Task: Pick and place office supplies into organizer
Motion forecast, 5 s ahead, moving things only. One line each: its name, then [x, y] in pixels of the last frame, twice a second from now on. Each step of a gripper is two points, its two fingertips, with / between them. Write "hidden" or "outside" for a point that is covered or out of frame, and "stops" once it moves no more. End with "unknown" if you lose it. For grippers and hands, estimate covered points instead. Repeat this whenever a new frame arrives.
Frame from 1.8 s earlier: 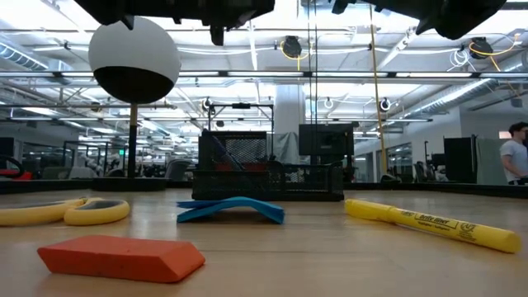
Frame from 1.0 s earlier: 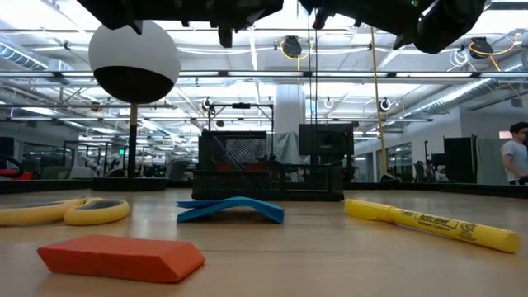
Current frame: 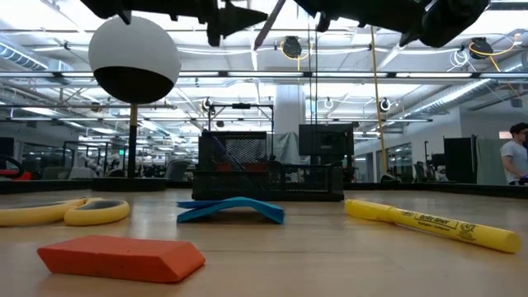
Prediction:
light purple pen: [271, 20] [277, 50] [273, 87] [261, 111] [248, 131] [235, 151] [232, 155] stops
robot's left gripper: [267, 11]/outside [242, 22]/[249, 5] [235, 33]/[242, 24] stops
robot's right gripper: outside [282, 18]/[282, 20] [275, 52]/[275, 53] [258, 82]/[259, 83] [246, 108]/[246, 109] [245, 98]/[249, 105] [264, 72]/[265, 78] [286, 62]/[277, 62] [319, 72]/[299, 68] [344, 112]/[315, 102] [370, 178]/[333, 167]

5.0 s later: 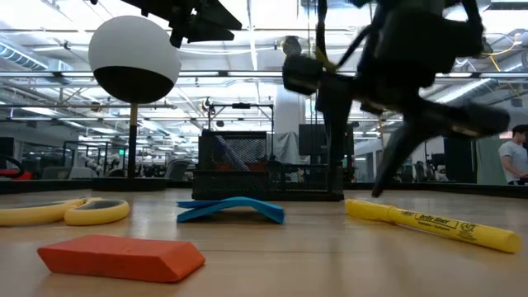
yellow highlighter: [432, 225] [422, 230] [351, 248] [235, 254] [235, 254] [235, 254] [235, 254] [235, 254] [235, 254] [235, 254] [229, 252]
robot's right gripper: [370, 178]/[333, 167] [381, 215]/[347, 206] [345, 196]/[330, 191] [336, 202]/[332, 201] [358, 190]/[326, 184] [361, 144]/[318, 148] [358, 141]/[319, 147] [389, 155]/[338, 162] [354, 173]/[310, 172] [347, 196]/[304, 192] [346, 207]/[327, 206]

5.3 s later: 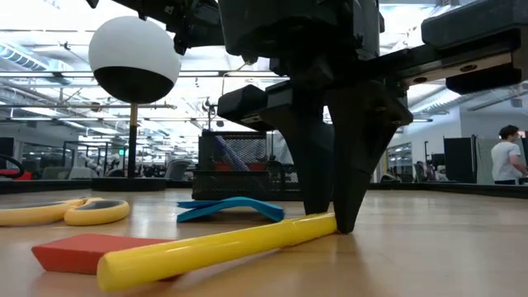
yellow highlighter: [219, 249] [276, 256] [360, 260] [360, 260] [364, 260] [342, 264] [327, 244] [289, 165] [257, 54] [213, 189] [186, 200]
robot's right gripper: [339, 206]/[329, 205] [350, 190]/[347, 190] [340, 168]/[336, 168] [370, 170]/[316, 167] [391, 221]/[331, 215] [372, 219]/[363, 219] [369, 206]/[360, 205] [311, 161]/[305, 160] [284, 63]/[281, 63] [288, 23]/[288, 24] outside

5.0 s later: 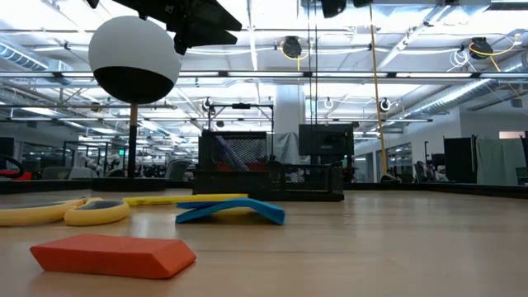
robot's left gripper: [238, 39]/[242, 27] [239, 37]/[244, 21] [240, 42]/[245, 24] [206, 91]/[209, 78] [189, 98]/[188, 82] [172, 149]/[170, 140] [181, 172]/[181, 170] [161, 207]/[160, 208] [153, 223]/[152, 225] [159, 221]/[160, 224] [159, 222]/[159, 223]
robot's right gripper: outside outside [306, 12]/[306, 12] [330, 23]/[330, 23] [337, 22]/[337, 22] stops

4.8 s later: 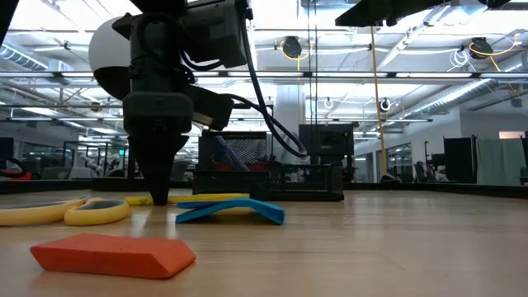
yellow highlighter: [188, 199] [192, 188] [205, 154] [223, 74] [246, 14] [262, 2] [271, 3] [279, 4] [285, 7] [294, 13] [305, 37]
robot's left gripper: [160, 222]/[160, 223] [164, 210]/[163, 210] [180, 169]/[180, 168] [206, 81]/[206, 80] [244, 15]/[244, 14] [264, 2]/[265, 1] outside [288, 2]/[288, 1] [290, 2]/[290, 1] [287, 1]/outside outside
robot's right gripper: [337, 22]/[337, 22] [337, 22]/[337, 22] [337, 22]/[337, 22] [337, 19]/[337, 19] outside/[331, 1] outside outside outside outside outside outside

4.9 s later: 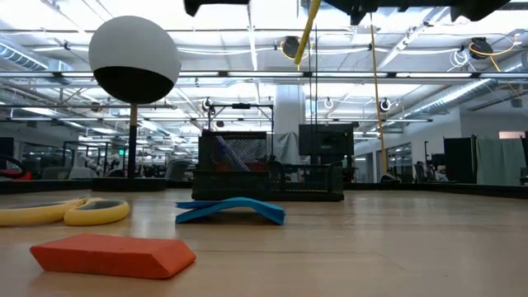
yellow highlighter: [309, 29] [287, 69] [273, 92] [260, 120] [257, 138] [261, 144] stops
robot's left gripper: [248, 1]/outside [245, 2]/outside [232, 17]/[234, 10] [228, 21]/[230, 14] [228, 19]/[230, 11] [228, 19]/[230, 11] [228, 20]/[229, 12] [227, 4]/outside outside outside outside
robot's right gripper: outside [287, 29]/[288, 31] [275, 54]/[276, 56] [253, 87]/[254, 89] [253, 102]/[254, 103] [252, 99]/[255, 104] [259, 71]/[262, 78] [279, 15]/[278, 26] outside/[278, 6] outside outside

